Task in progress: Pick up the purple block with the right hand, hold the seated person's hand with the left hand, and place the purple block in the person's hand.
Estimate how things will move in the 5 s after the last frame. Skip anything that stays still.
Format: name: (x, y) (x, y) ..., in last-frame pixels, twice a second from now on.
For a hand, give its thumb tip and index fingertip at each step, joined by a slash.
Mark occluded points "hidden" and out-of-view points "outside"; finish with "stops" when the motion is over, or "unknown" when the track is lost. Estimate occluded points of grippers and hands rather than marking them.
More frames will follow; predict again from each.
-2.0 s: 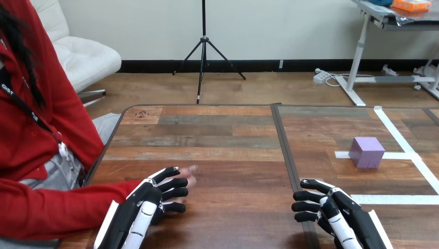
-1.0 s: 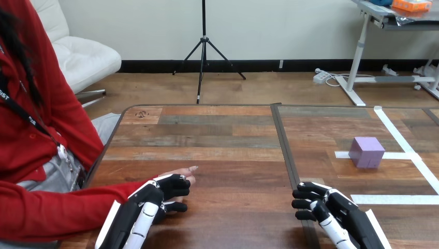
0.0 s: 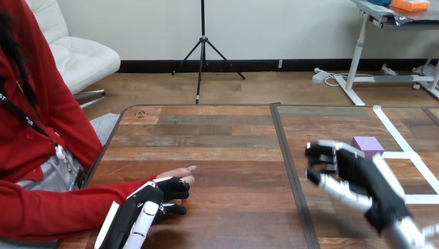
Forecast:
purple block: (366, 152) hidden (366, 152) (366, 152) (366, 152) (366, 152) (365, 151) (363, 153) (358, 158) (355, 167) (353, 173)
left robot hand: (158, 192)/(185, 181) (161, 192)/(185, 182) (161, 193)/(185, 185) (162, 193)/(185, 187) (162, 195)/(185, 189) (162, 196)/(186, 192) (164, 195)/(189, 191) stops
right robot hand: (308, 173)/(307, 147) (308, 147)/(312, 123) (309, 132)/(322, 107) (312, 131)/(333, 105) (318, 139)/(349, 116) (325, 142)/(362, 122) (326, 146)/(363, 129) (326, 143)/(363, 136) (325, 136)/(360, 134) (322, 134)/(357, 139) (321, 135)/(356, 152)

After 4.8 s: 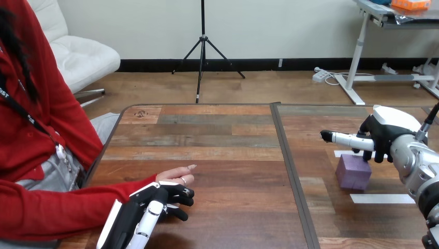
purple block: (353, 173) (353, 173) (353, 173) (353, 173) (352, 172) (352, 169) (353, 164) (354, 160) stops
right robot hand: (321, 134)/(355, 151) (320, 136)/(357, 154) (320, 136)/(357, 143) (320, 137)/(353, 137) (318, 139)/(350, 136) (318, 138)/(348, 135) (318, 136)/(348, 134) (319, 133)/(348, 133) (320, 129)/(349, 133) (321, 124)/(350, 133) (321, 121)/(350, 133)

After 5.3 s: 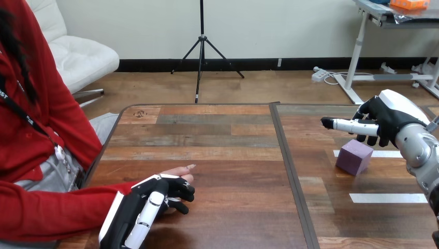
left robot hand: (163, 183)/(191, 187) (164, 185)/(191, 190) (164, 185)/(192, 191) (165, 186)/(192, 192) (165, 186)/(192, 192) (165, 188)/(191, 193) (164, 190)/(190, 194) (163, 192)/(189, 197) stops
right robot hand: (322, 121)/(350, 132) (322, 127)/(348, 125) (327, 135)/(356, 124) (330, 143)/(364, 119) (327, 151)/(364, 120) (321, 162)/(356, 131) (317, 169)/(351, 139) (319, 172)/(349, 142) (323, 177)/(349, 144) (328, 183)/(349, 145) (332, 186)/(349, 146)

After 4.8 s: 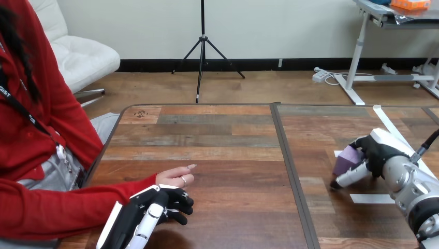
purple block: (350, 163) (349, 164) (351, 169) (353, 173) (355, 175) (354, 175) (352, 175) (350, 175) (350, 177) (352, 173) (356, 164)
left robot hand: (163, 195)/(190, 199) (162, 194)/(189, 198) (160, 193)/(188, 197) (158, 191)/(187, 196) (158, 190)/(187, 195) (165, 195)/(188, 195) (184, 213)/(189, 197) (197, 231)/(187, 194) (194, 228)/(176, 173) (181, 206)/(160, 141) (170, 188)/(149, 117)
right robot hand: (331, 186)/(349, 146) (333, 186)/(348, 147) (334, 183)/(348, 151) (335, 181)/(350, 155) (336, 184)/(352, 156) (334, 184)/(349, 157) (331, 184)/(344, 158) (329, 184)/(340, 160) (328, 186)/(338, 163) (329, 182)/(340, 158) (334, 173)/(344, 148)

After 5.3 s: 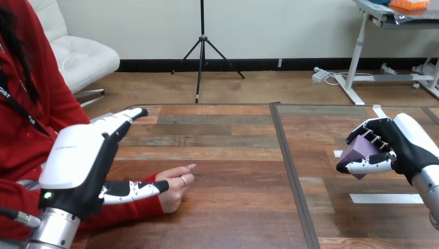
purple block: (359, 158) (359, 159) (359, 159) (358, 159) (358, 159) (358, 159) (358, 157) (357, 154) (356, 151) stops
left robot hand: (167, 185)/(147, 112) (170, 196)/(155, 128) (171, 209)/(163, 149) (168, 215)/(162, 160) (160, 217)/(155, 162) (150, 218)/(147, 162) (148, 220)/(146, 165) (151, 223)/(148, 169) (154, 222)/(152, 170) (155, 219)/(157, 169) (156, 214)/(160, 169)
right robot hand: (337, 167)/(347, 142) (336, 169)/(346, 144) (336, 169)/(346, 144) (335, 169)/(345, 143) (335, 169)/(345, 143) (335, 168)/(345, 143) (335, 167)/(345, 141) (335, 164)/(345, 138) (334, 161)/(344, 135) stops
human hand: (195, 166)/(193, 179) (196, 166)/(193, 179) (195, 166)/(192, 180) (196, 166)/(193, 180) (198, 168)/(194, 181) (202, 172)/(198, 184) (209, 177)/(202, 188) (213, 181)/(205, 191) (216, 184)/(207, 193) (219, 185)/(209, 194) (221, 185)/(211, 195)

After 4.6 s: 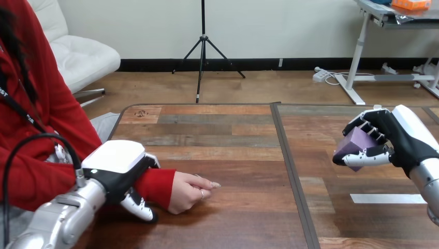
purple block: (356, 149) (357, 149) (358, 149) (356, 147) (348, 144) (341, 140) (334, 138) (322, 136) (312, 133) (302, 130) (291, 133)
left robot hand: (156, 219)/(158, 169) (157, 213)/(160, 169) (157, 208)/(163, 169) (158, 205)/(163, 169) (160, 207)/(162, 170) (161, 208)/(160, 171) (165, 205)/(162, 168) (169, 198)/(164, 161) (174, 194)/(167, 157) (183, 189)/(175, 152) (196, 177)/(186, 139)
right robot hand: (333, 160)/(344, 133) (334, 159)/(345, 133) (335, 159)/(346, 133) (333, 157)/(344, 131) (325, 153)/(337, 127) (318, 149)/(330, 123) (311, 147)/(323, 121) (300, 144)/(311, 118) (289, 141)/(300, 115) (279, 140)/(289, 113) (268, 144)/(278, 116)
human hand: (220, 185)/(209, 194) (221, 186)/(211, 195) (223, 186)/(213, 196) (224, 186)/(214, 196) (225, 186)/(215, 196) (225, 185)/(216, 195) (227, 180)/(220, 190) (230, 169)/(227, 182) (232, 158)/(241, 182) (237, 145)/(260, 183) (245, 128)/(274, 172)

